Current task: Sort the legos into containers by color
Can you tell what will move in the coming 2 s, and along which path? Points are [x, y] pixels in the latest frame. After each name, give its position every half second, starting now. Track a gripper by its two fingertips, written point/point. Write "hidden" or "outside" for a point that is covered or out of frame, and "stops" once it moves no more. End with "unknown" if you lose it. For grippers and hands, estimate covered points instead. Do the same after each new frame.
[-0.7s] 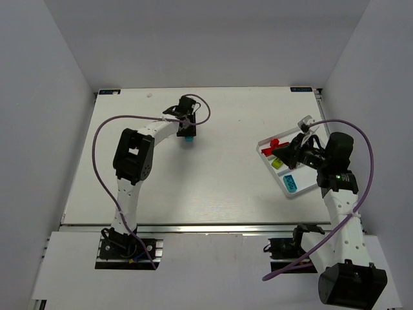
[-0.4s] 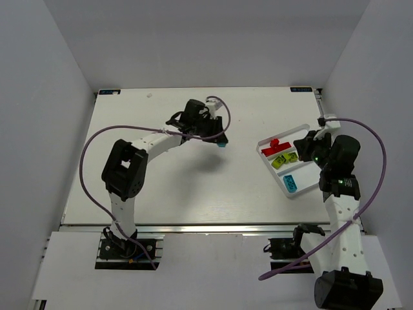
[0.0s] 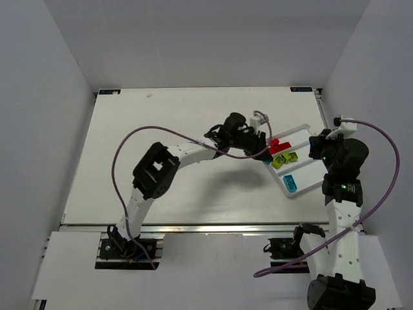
small teal lego brick: [267, 161] [291, 171] [289, 180] stops
robot's left gripper: [268, 156]/[272, 159] [293, 166]/[297, 168] [293, 162]/[302, 166] [229, 131]/[241, 137] [164, 159]/[185, 168]
robot's right gripper: [311, 137]/[311, 137] [313, 136]/[313, 136] [310, 137]/[310, 137] [282, 148]/[300, 142] [280, 150]/[295, 148]

